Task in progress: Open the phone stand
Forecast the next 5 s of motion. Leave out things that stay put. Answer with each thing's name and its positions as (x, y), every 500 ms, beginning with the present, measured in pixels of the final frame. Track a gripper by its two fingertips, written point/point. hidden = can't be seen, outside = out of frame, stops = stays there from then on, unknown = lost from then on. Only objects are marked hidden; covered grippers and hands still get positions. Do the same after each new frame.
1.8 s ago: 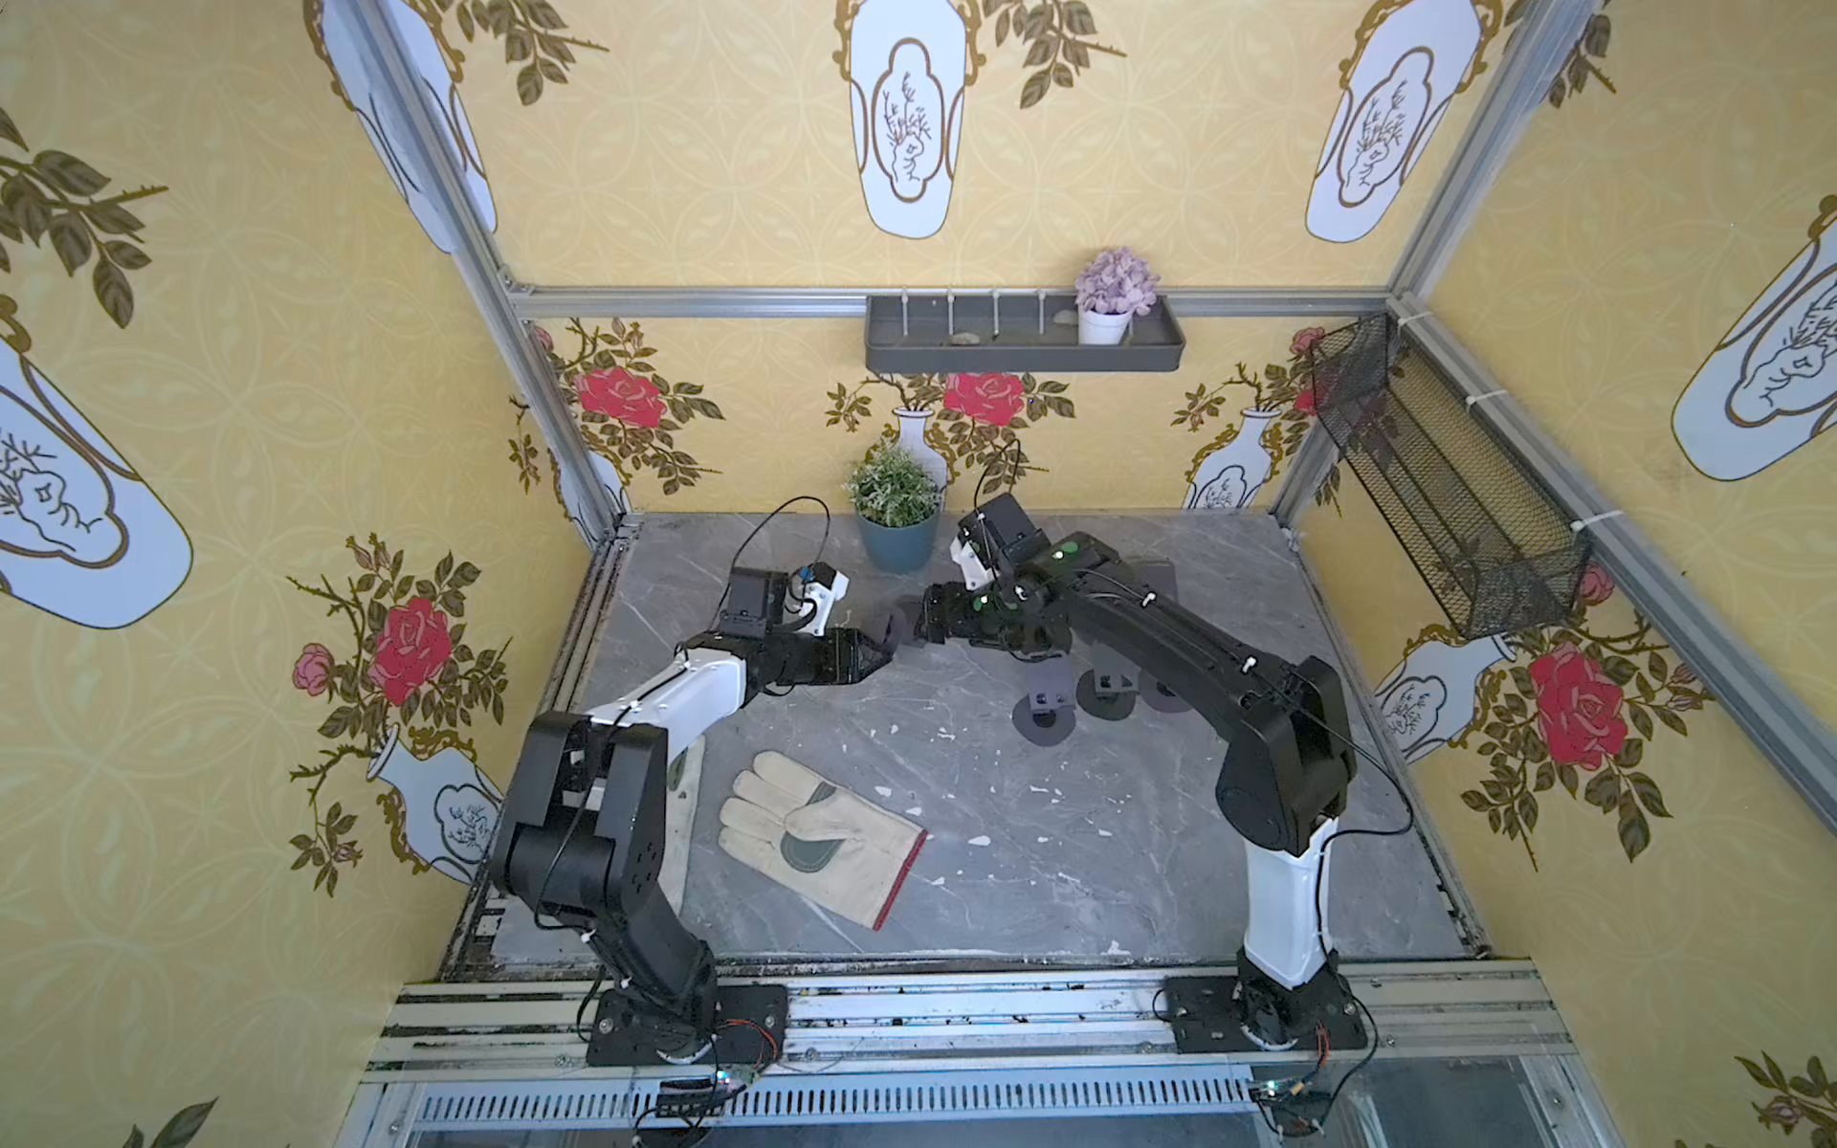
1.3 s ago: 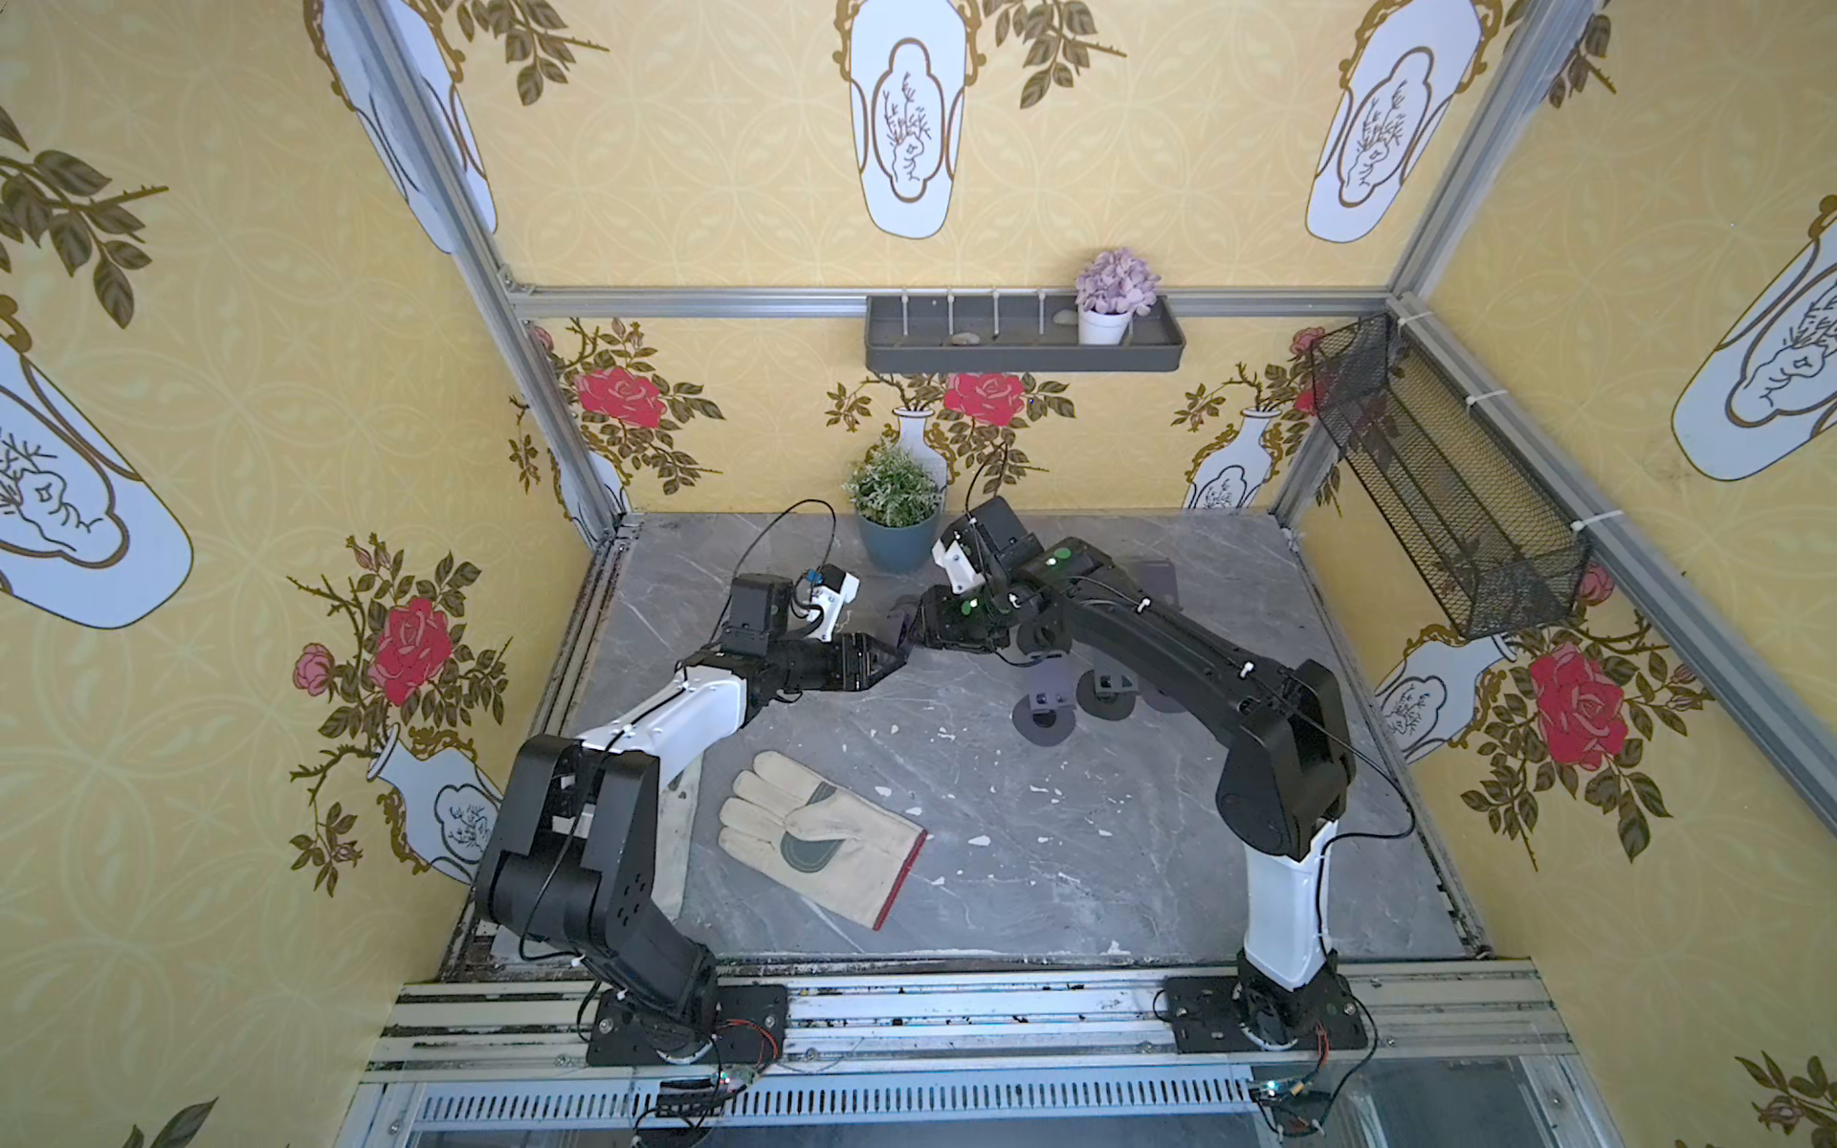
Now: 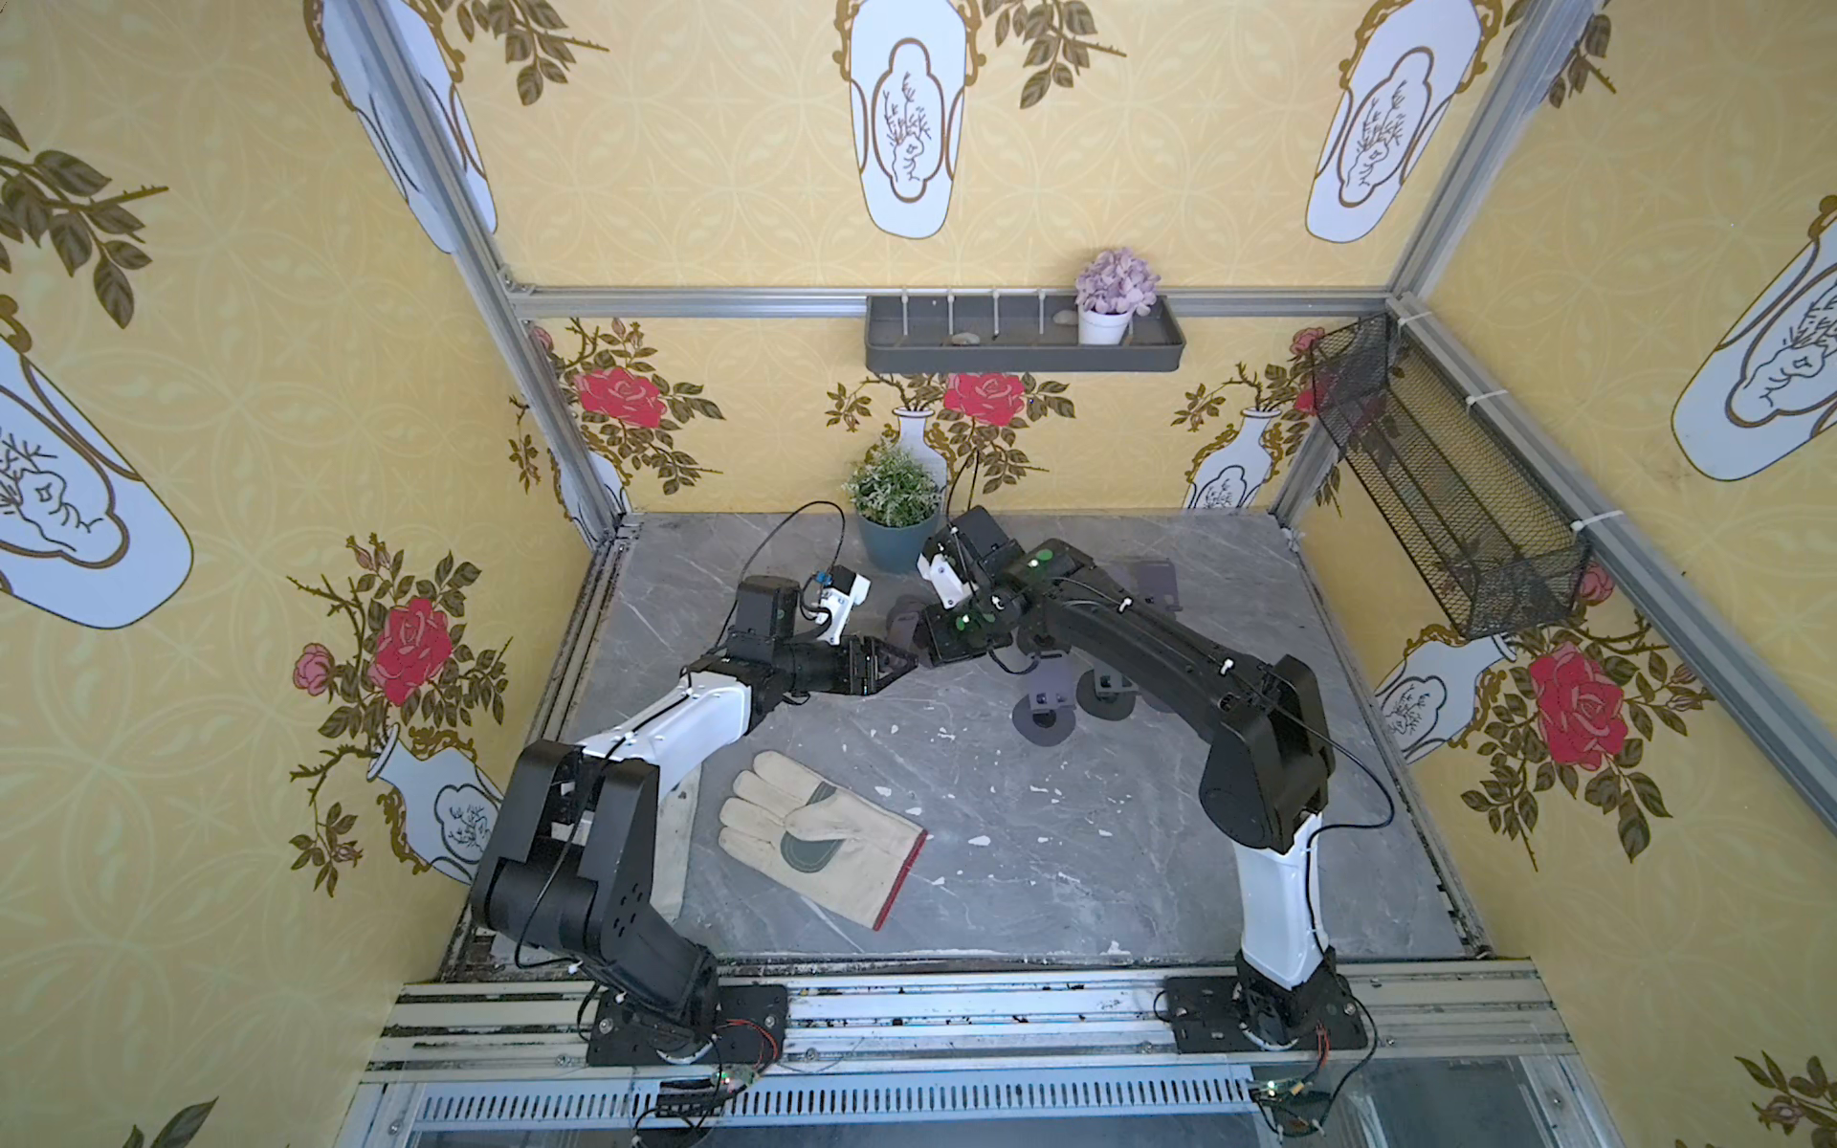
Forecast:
purple folding phone stand: (924, 649) (927, 649) (932, 661) (947, 679) (961, 695) (961, 691) (960, 668) (950, 642) (938, 631) stops
robot's left gripper: (888, 659)/(912, 661) (890, 660)/(913, 662) (883, 655)/(922, 659) (877, 659)/(918, 660) (867, 668)/(910, 669) (869, 669)/(911, 668) (866, 665)/(909, 666) (863, 643)/(907, 660) (871, 628)/(914, 647) (890, 592)/(927, 617) (914, 600)/(936, 625)
robot's right gripper: (938, 649)/(940, 649) (941, 649)/(943, 649) (933, 658)/(940, 656) (939, 655)/(985, 642) (959, 688)/(994, 669) (984, 689)/(992, 684) (988, 676)/(992, 674) (946, 654)/(950, 654) (941, 634)/(943, 637) stops

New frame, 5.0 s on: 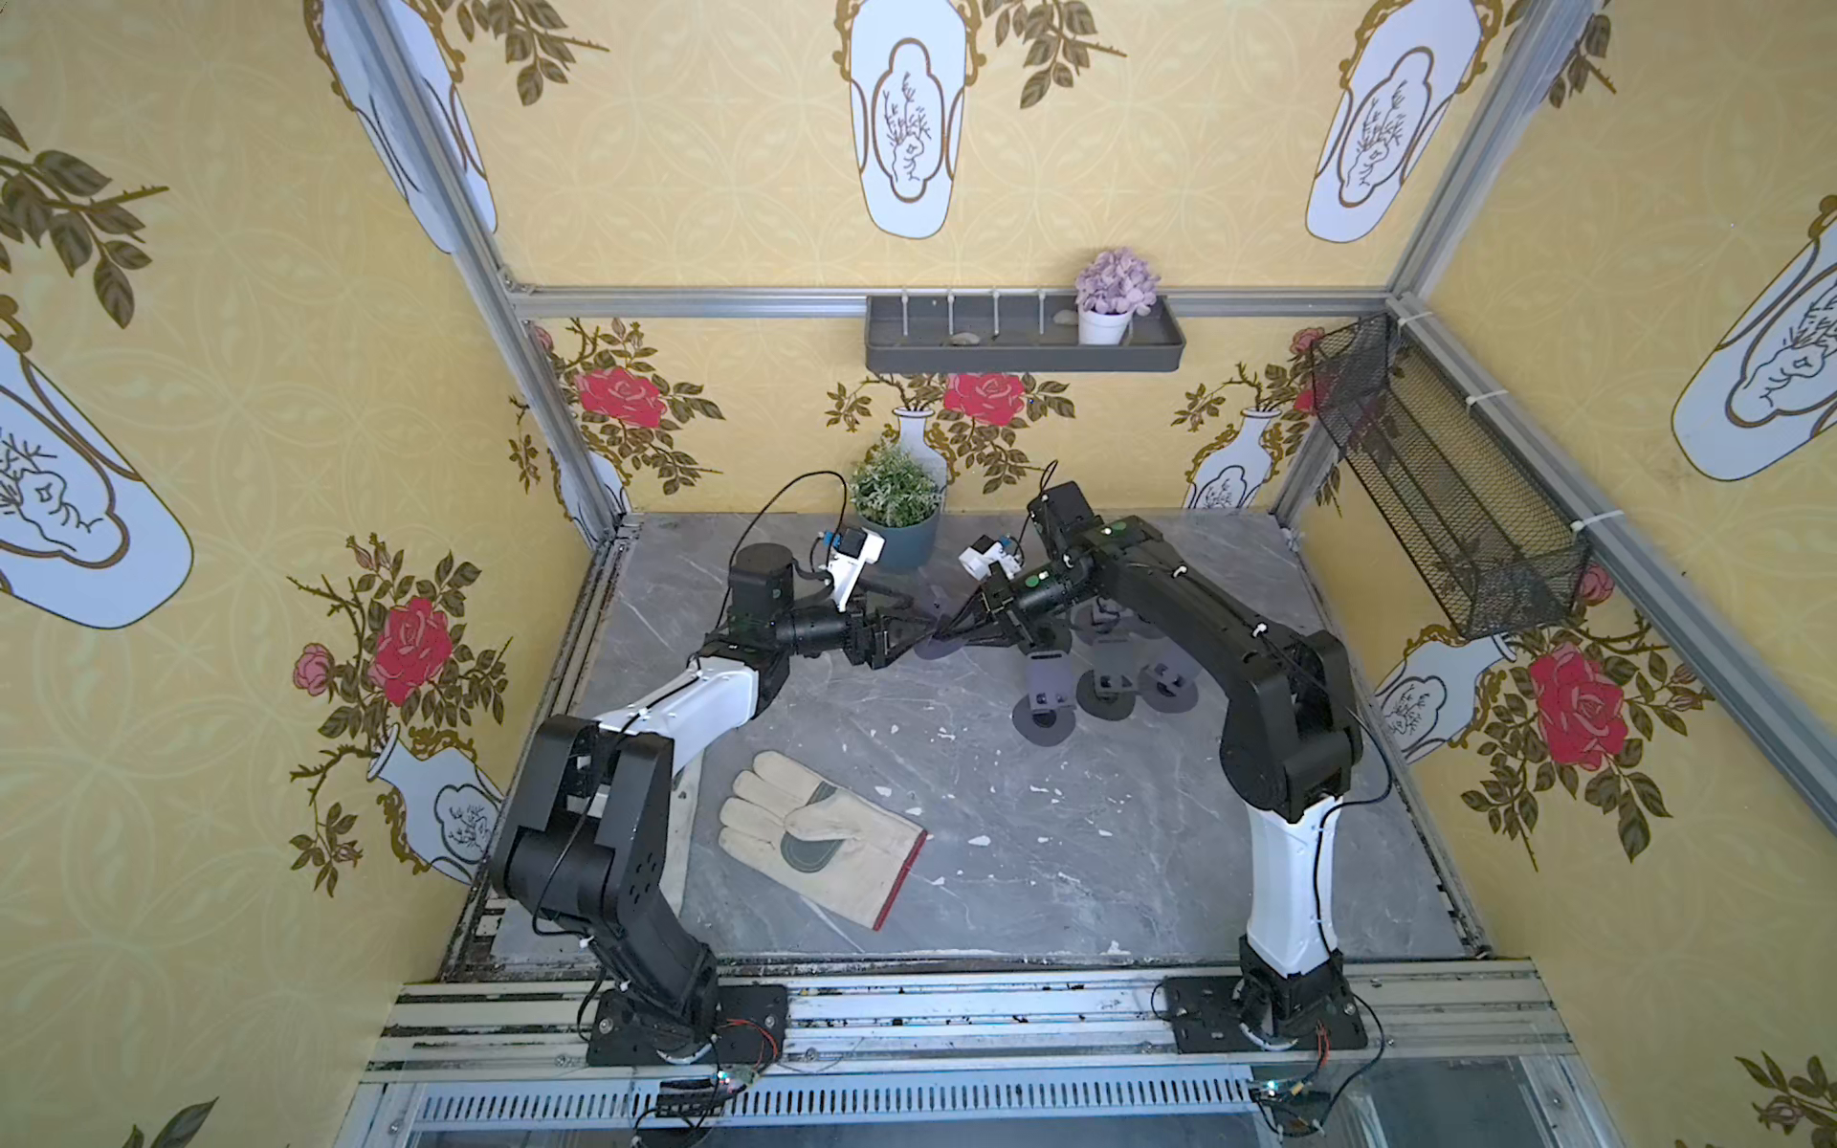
purple folding phone stand: (933, 631) (937, 630) (942, 629) (944, 628) (946, 625) (954, 622) (957, 616) (963, 608) (973, 594) (967, 590) (960, 586)
robot's left gripper: (914, 600)/(936, 625) (919, 610)/(940, 635) (928, 617)/(942, 634) (922, 621)/(938, 637) (909, 639)/(929, 653) (907, 647)/(926, 661) (907, 647)/(927, 661) (904, 659)/(920, 669) (897, 645)/(930, 638) (917, 636)/(910, 598) (919, 597)/(905, 569)
robot's right gripper: (941, 638)/(943, 640) (945, 633)/(947, 636) (948, 634)/(950, 637) (959, 631)/(961, 634) (977, 628)/(980, 630) (987, 619)/(990, 619) (990, 610)/(994, 610) (1019, 590)/(1022, 590) (1017, 589)/(1021, 590) (1003, 593)/(1007, 594) (981, 588)/(984, 589)

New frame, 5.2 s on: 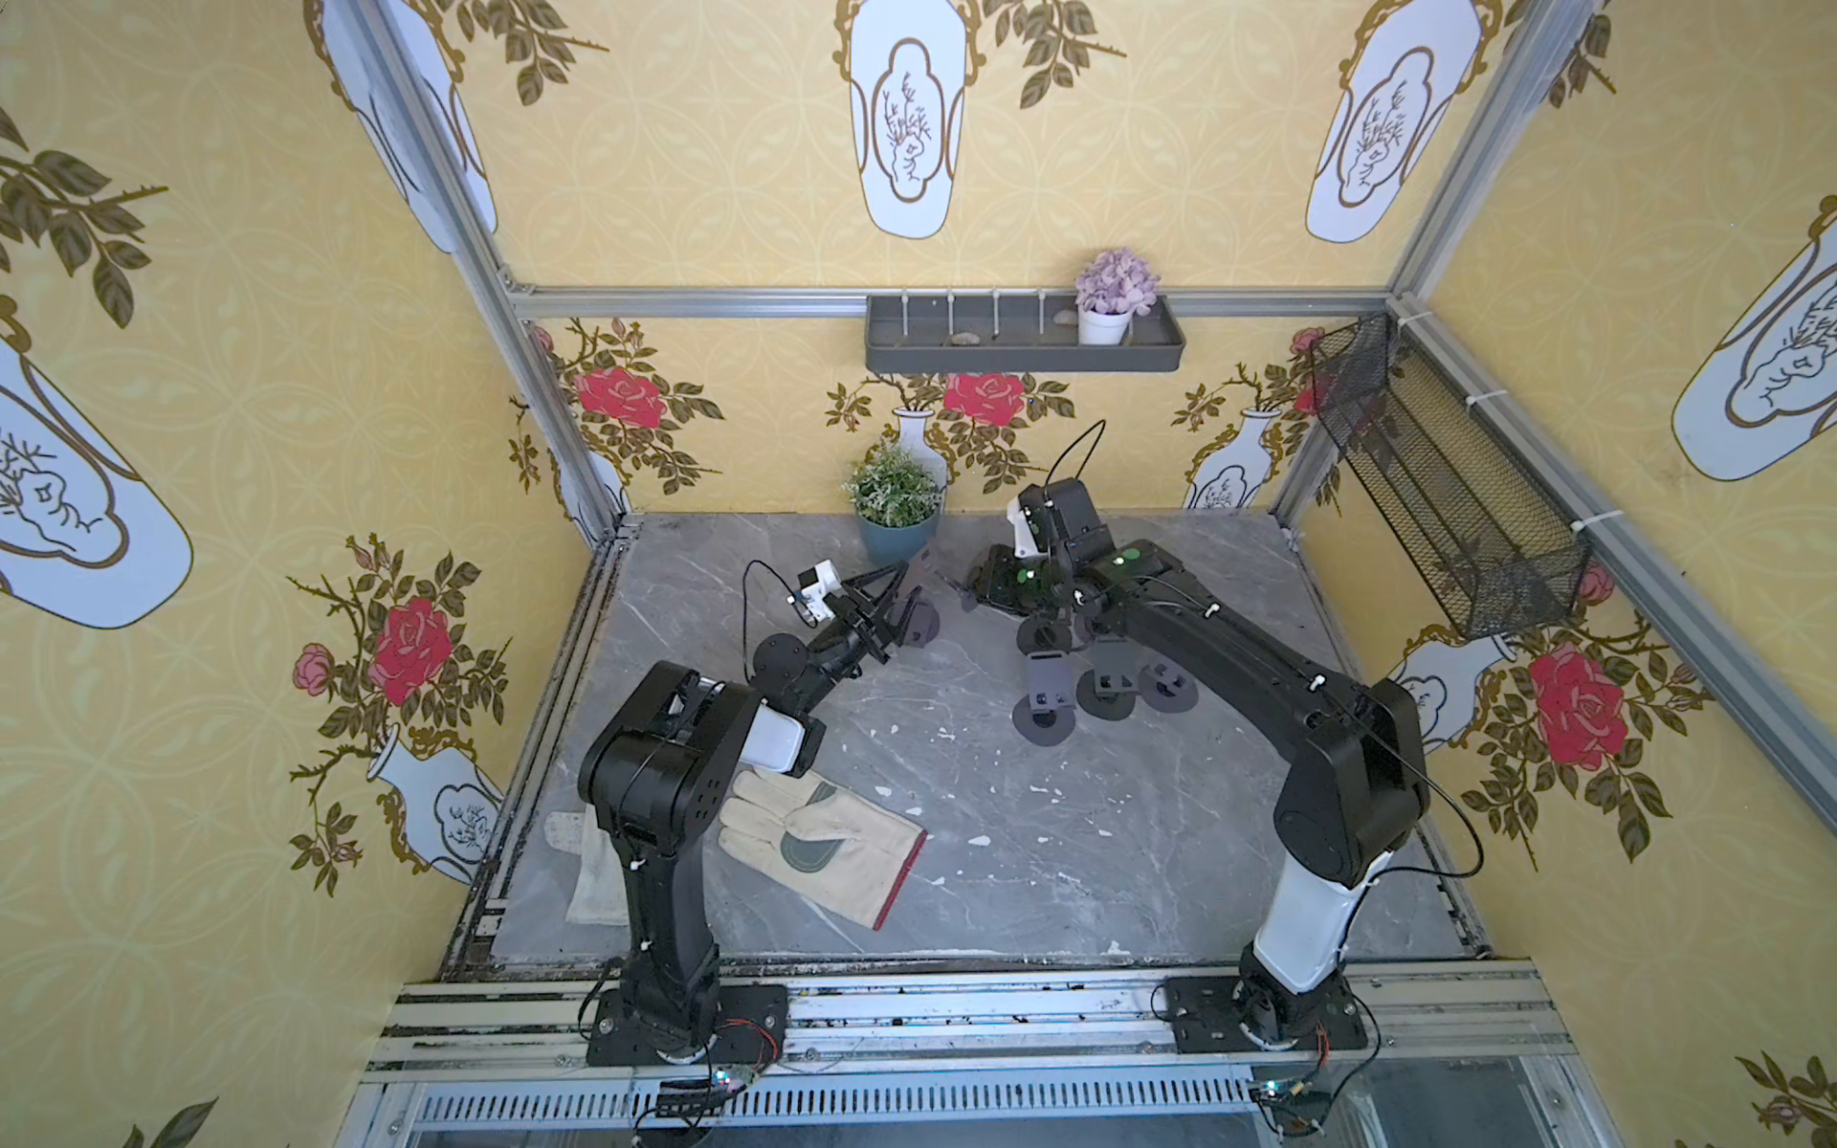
purple folding phone stand: (956, 585) (953, 584) (947, 581) (939, 578) (945, 598) (944, 660) (958, 688) stops
robot's left gripper: (918, 585)/(907, 565) (914, 575)/(913, 573) (916, 581)/(916, 581) (918, 583)/(918, 582) (935, 569)/(936, 568) (938, 650)/(942, 651) (953, 668)/(954, 668) (931, 657)/(961, 669) (889, 591)/(939, 592) (872, 602)/(934, 608) (879, 639)/(937, 643)
robot's right gripper: (975, 587)/(978, 588) (970, 588)/(973, 589) (976, 593)/(979, 594) (959, 563)/(1015, 576) (1026, 558)/(1083, 579) (1032, 566)/(1089, 589) (1031, 568)/(1089, 591) (1030, 572)/(1087, 595) stops

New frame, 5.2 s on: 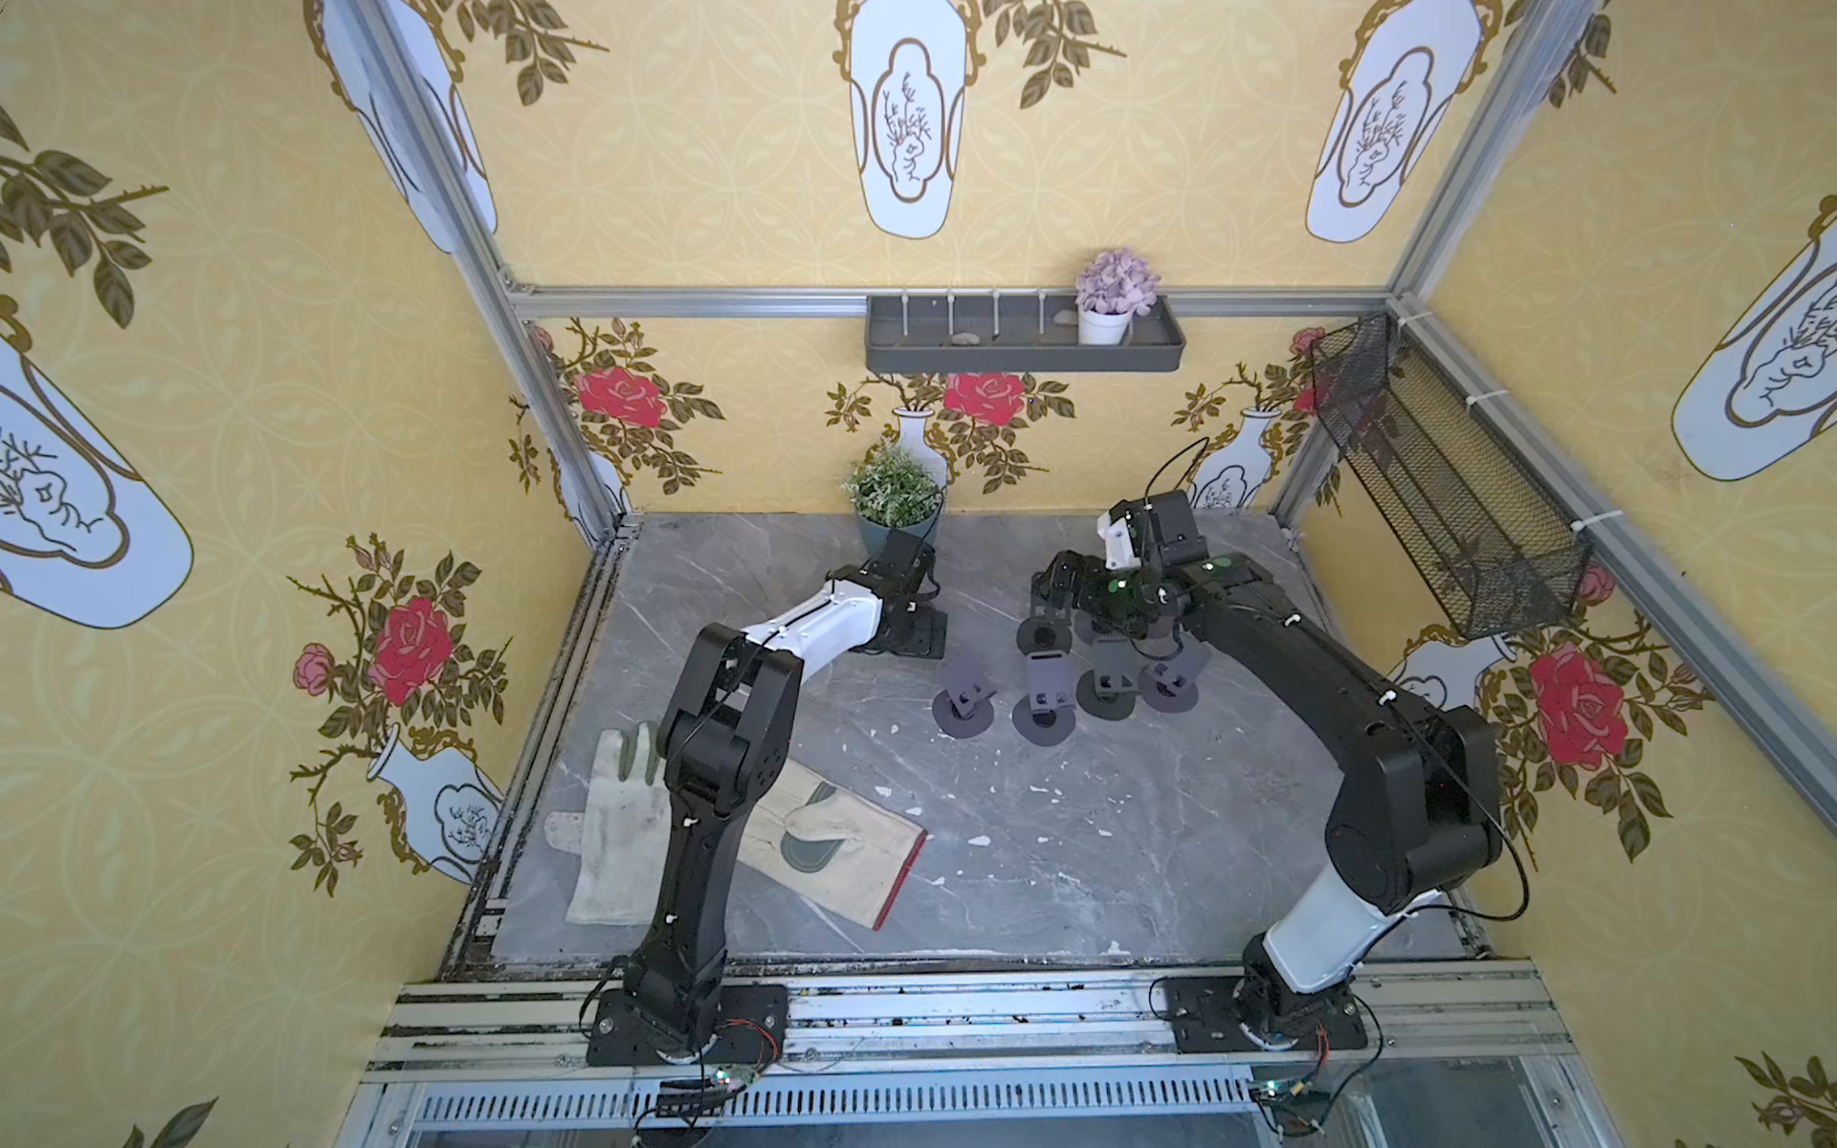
purple folding phone stand: (910, 620) (910, 620) (905, 617) (901, 613) (904, 603) (907, 600) (910, 597) (908, 596) (920, 595) (959, 600) (959, 598)
robot's left gripper: (877, 638)/(935, 643) (883, 635)/(928, 640) (877, 636)/(910, 639) (868, 638)/(902, 640) (876, 622)/(908, 622) (891, 613)/(918, 613) (898, 617)/(923, 616) (901, 620)/(924, 617) stops
robot's right gripper: (1035, 588)/(1092, 611) (1044, 585)/(1100, 609) (1043, 583)/(1098, 607) (1028, 574)/(1081, 598) (966, 568)/(1018, 586) (953, 577)/(976, 586) (941, 590)/(958, 596) (930, 597)/(933, 598) (947, 595)/(948, 596) (975, 599)/(977, 599) (974, 598)/(975, 597)

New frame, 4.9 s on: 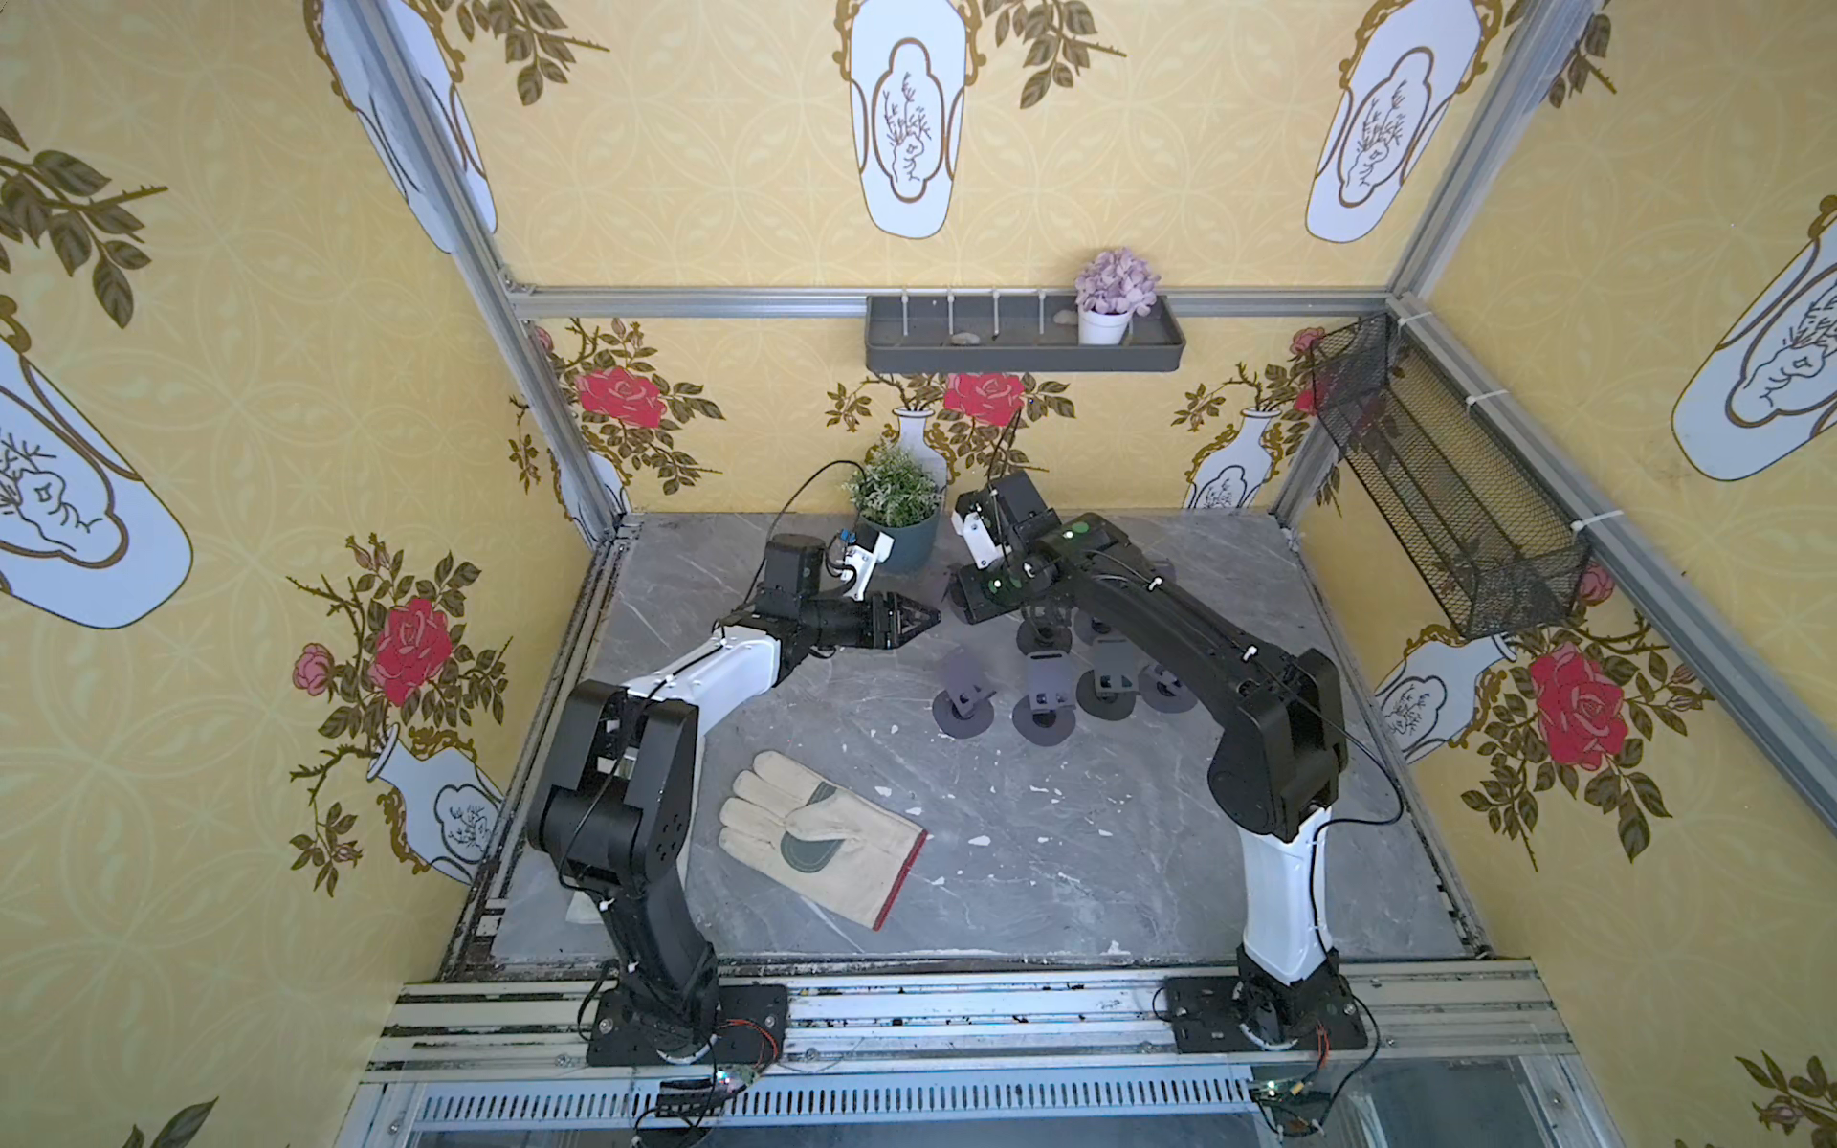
purple folding phone stand: (961, 600) (953, 594) (950, 595) (954, 599) (956, 610) (958, 617) (959, 596) (951, 581) (947, 562) (945, 558) (950, 548)
robot's left gripper: (914, 617)/(935, 617) (912, 620)/(945, 621) (909, 588)/(944, 592) (919, 575)/(948, 580) (930, 583)/(942, 585) (917, 585)/(951, 586) (919, 586)/(942, 568) (936, 570)/(930, 540) stops
robot's right gripper: (975, 596)/(977, 596) (961, 594)/(963, 594) (964, 598)/(965, 598) (966, 603)/(967, 602) (973, 610)/(974, 610) (980, 611)/(981, 611) (984, 591)/(985, 590) (981, 571)/(982, 571) (979, 552)/(981, 551) stops

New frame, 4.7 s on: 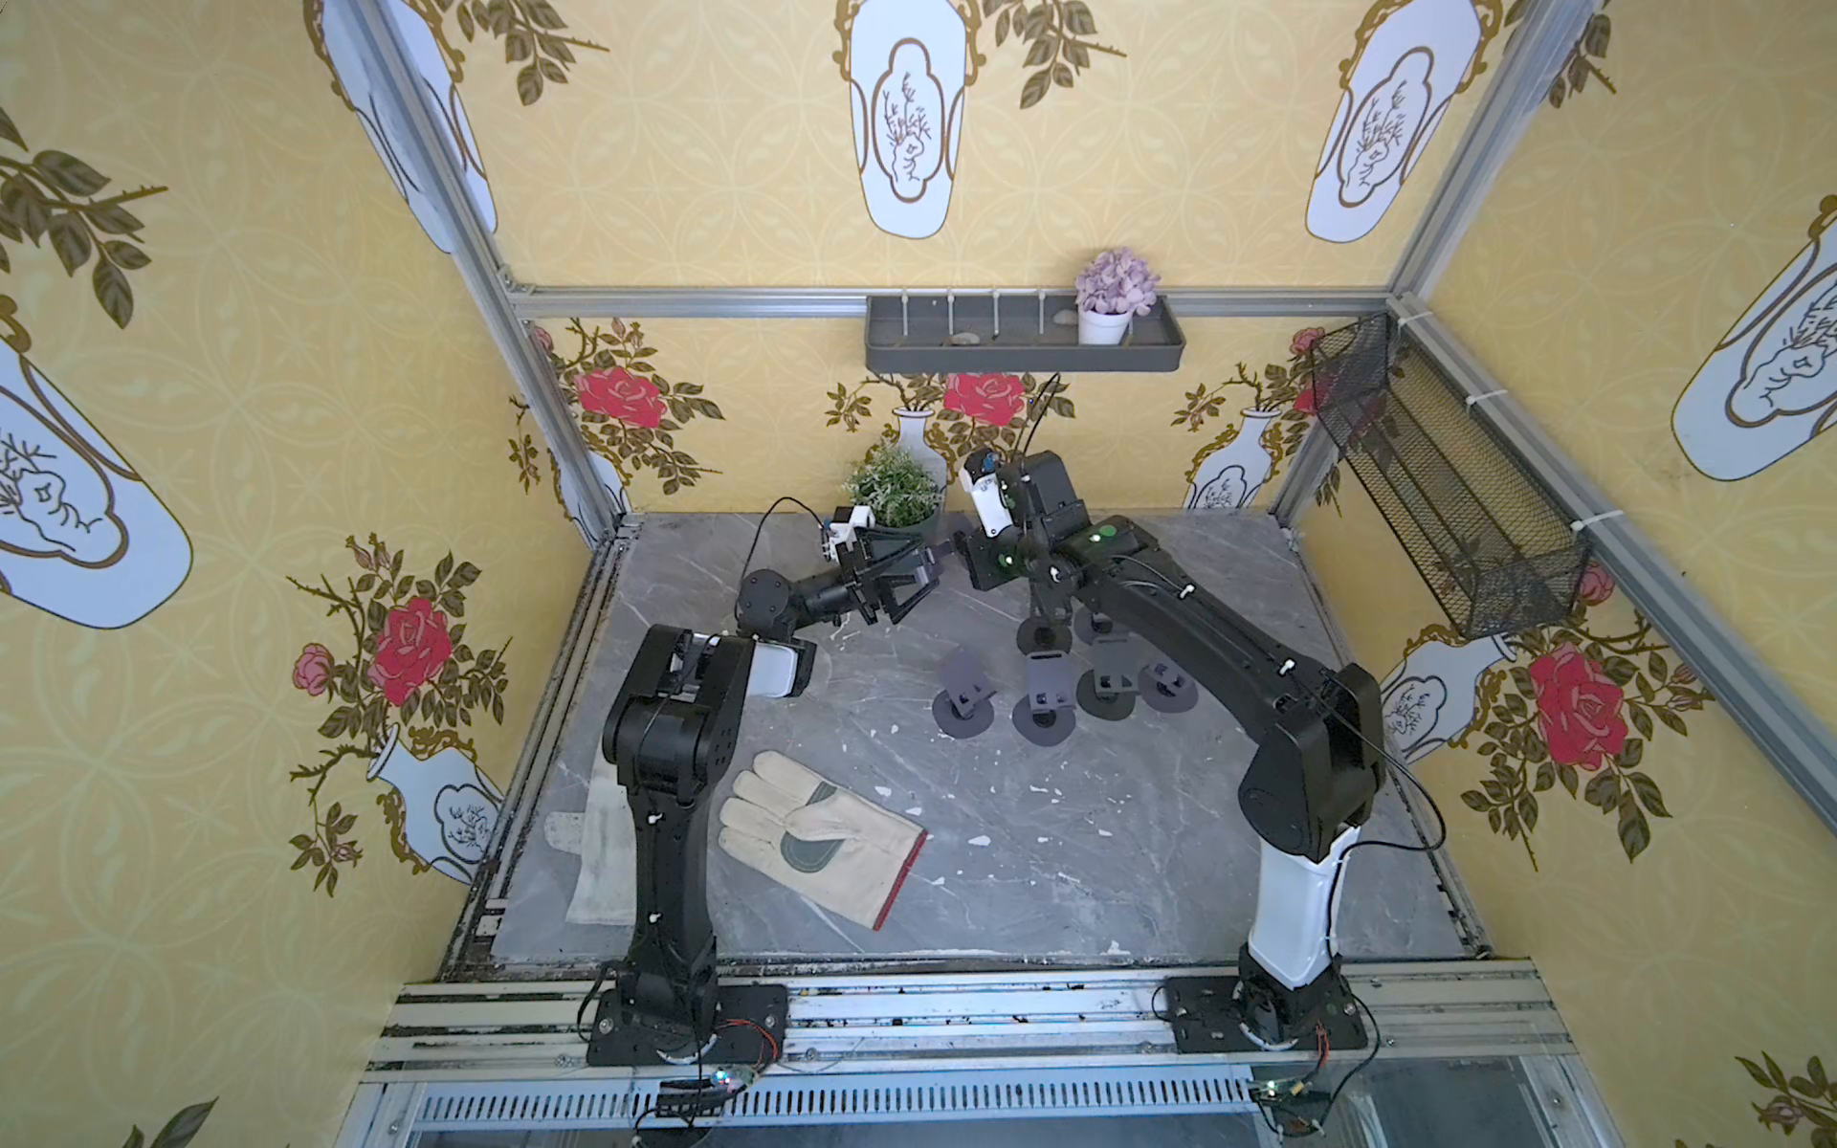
purple folding phone stand: (944, 557) (956, 540) (973, 534) (964, 570) (956, 597) (950, 609) (948, 611) (951, 611) (956, 611) (972, 608) (994, 594)
robot's left gripper: (937, 578)/(923, 540) (923, 578)/(910, 545) (874, 565)/(903, 560) (898, 578)/(938, 609) (912, 586)/(952, 628) (920, 586)/(958, 631) (930, 591)/(958, 626) stops
robot's right gripper: (969, 548)/(971, 547) (980, 536)/(982, 536) (992, 533)/(994, 533) (983, 565)/(984, 566) (980, 597)/(981, 598) (973, 608)/(974, 609) (972, 609)/(973, 610) (973, 606)/(973, 607) (982, 604)/(983, 604) (1001, 590)/(1002, 590) (1007, 588)/(1008, 589)

